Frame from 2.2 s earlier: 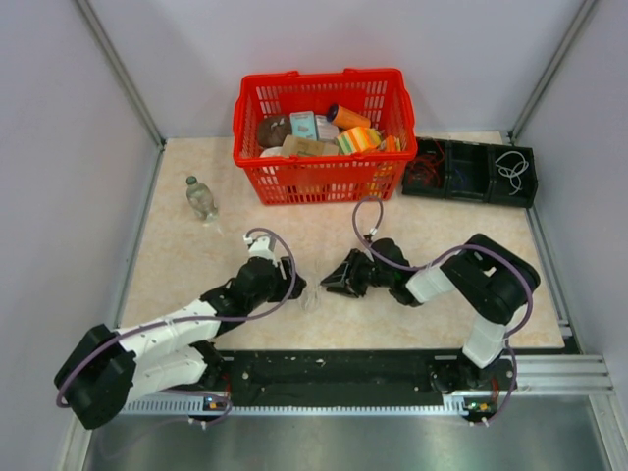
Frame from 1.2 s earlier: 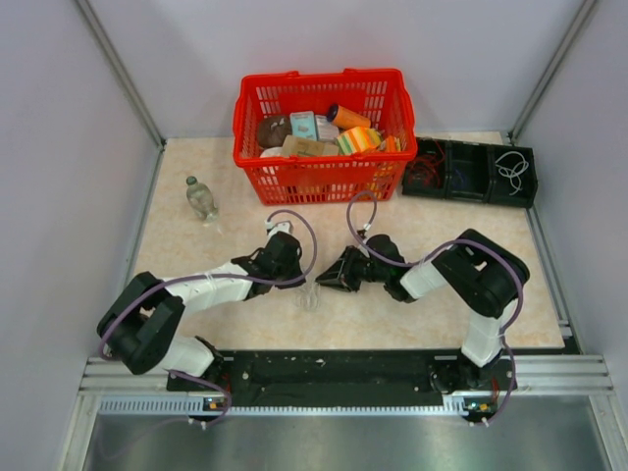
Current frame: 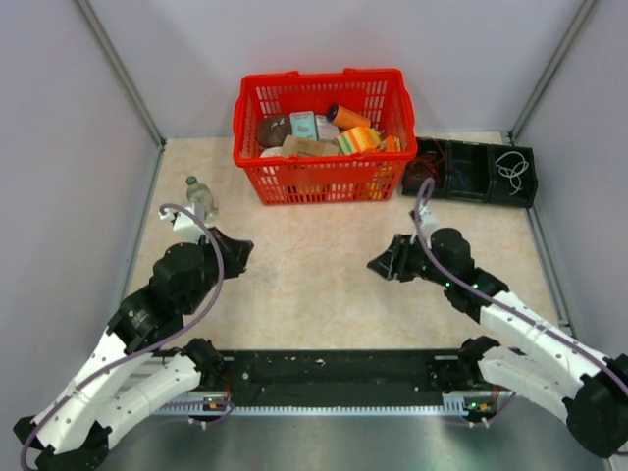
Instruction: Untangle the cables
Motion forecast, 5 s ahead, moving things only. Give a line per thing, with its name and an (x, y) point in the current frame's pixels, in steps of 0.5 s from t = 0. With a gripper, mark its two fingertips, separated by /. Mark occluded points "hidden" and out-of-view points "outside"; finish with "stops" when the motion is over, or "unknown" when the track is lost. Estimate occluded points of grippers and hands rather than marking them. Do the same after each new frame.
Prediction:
thin white cable: (280, 267) (283, 260) (279, 254) (277, 250) (309, 257) (361, 268) (384, 254) (386, 277) (386, 284) stops
thin white cable: (263, 266) (276, 245) (277, 232) (273, 227) (246, 223) (212, 221) (261, 260) (284, 277) (292, 279) stops
robot's left gripper: (251, 243)/(251, 243) (260, 227)/(260, 227) (256, 213)/(256, 213) (251, 209)/(251, 209) (245, 207)/(245, 207) (183, 206)/(183, 206) (259, 253)/(259, 253) (274, 275)/(274, 275) (279, 284)/(279, 284) stops
robot's right gripper: (368, 264)/(378, 263) (319, 289)/(336, 276) (296, 291)/(310, 274) (268, 285)/(282, 269) (278, 266)/(278, 266) (365, 260)/(365, 260) (384, 244)/(384, 244) (386, 272)/(386, 272) (375, 290)/(387, 289) (368, 283)/(390, 279) (370, 270)/(394, 263)

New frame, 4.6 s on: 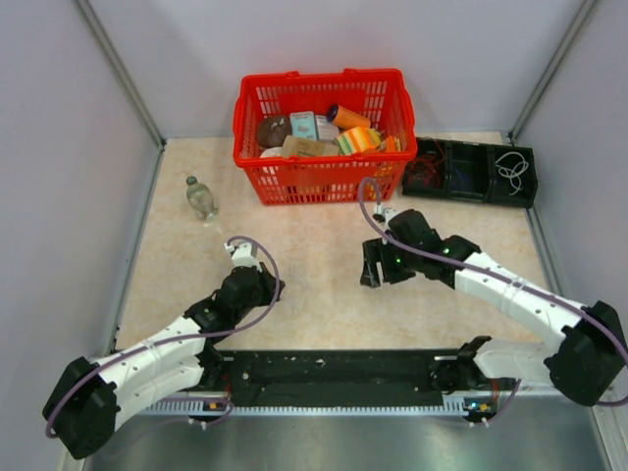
thin white cable: (385, 285) (385, 285) (385, 285) (385, 285) (385, 285) (408, 258) (468, 193) (502, 167) (508, 172) (509, 175) hidden
robot's right gripper: (363, 280)/(384, 275) (371, 275)/(396, 268) (373, 280)/(401, 274) (369, 281)/(393, 274) (384, 276)/(388, 275) (404, 246)/(404, 246) (481, 182)/(482, 183) (536, 149)/(536, 149) (535, 156)/(535, 156) (507, 169)/(524, 175) (494, 162)/(513, 175)

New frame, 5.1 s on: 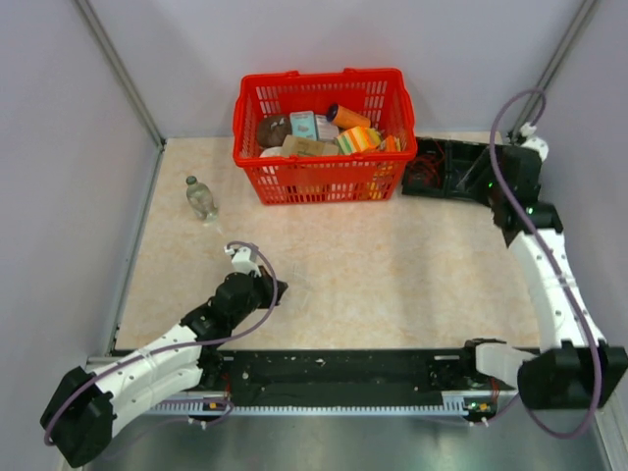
thin white cable: (297, 287) (305, 287) (306, 289) (299, 297) (299, 297) (304, 294) (369, 255) (462, 190) (495, 171) (508, 169) (508, 175)
robot's left gripper: (285, 284)/(285, 284) (294, 285)/(294, 285) (287, 283)/(300, 282) (272, 283)/(288, 281) (269, 283)/(285, 280) (269, 283)/(285, 281) (270, 282)/(285, 280) (266, 284)/(290, 281) (267, 285)/(292, 282) (269, 288)/(294, 286) (270, 291)/(295, 288)
robot's right gripper: (465, 178)/(484, 189) (362, 289)/(377, 287) (321, 299)/(335, 297) (302, 290)/(318, 286) (301, 292)/(311, 290) (308, 292)/(308, 292) (368, 244)/(368, 244) (479, 198)/(480, 198) (519, 160)/(519, 160) (525, 164)/(525, 164) (521, 178)/(521, 178)

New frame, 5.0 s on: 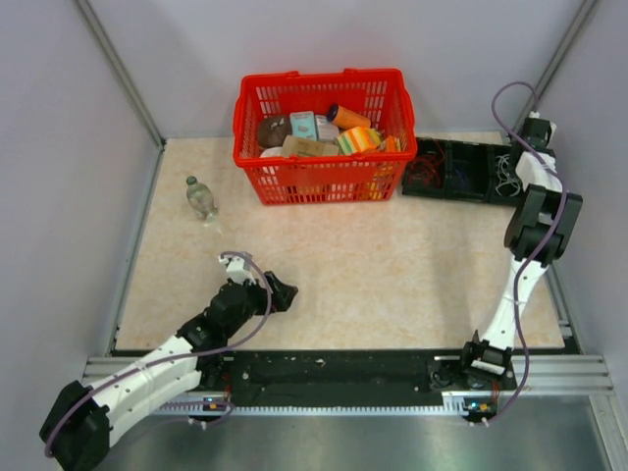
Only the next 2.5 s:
robot's left gripper: (270, 291)/(295, 288) (271, 287)/(296, 285) (271, 283)/(295, 282) (271, 286)/(295, 284) (271, 289)/(295, 288) (253, 238)/(277, 246)
robot's right gripper: (521, 178)/(521, 178) (511, 175)/(527, 180) (515, 137)/(540, 148) (440, 212)/(463, 222) (383, 243)/(411, 240) (444, 224)/(480, 216)

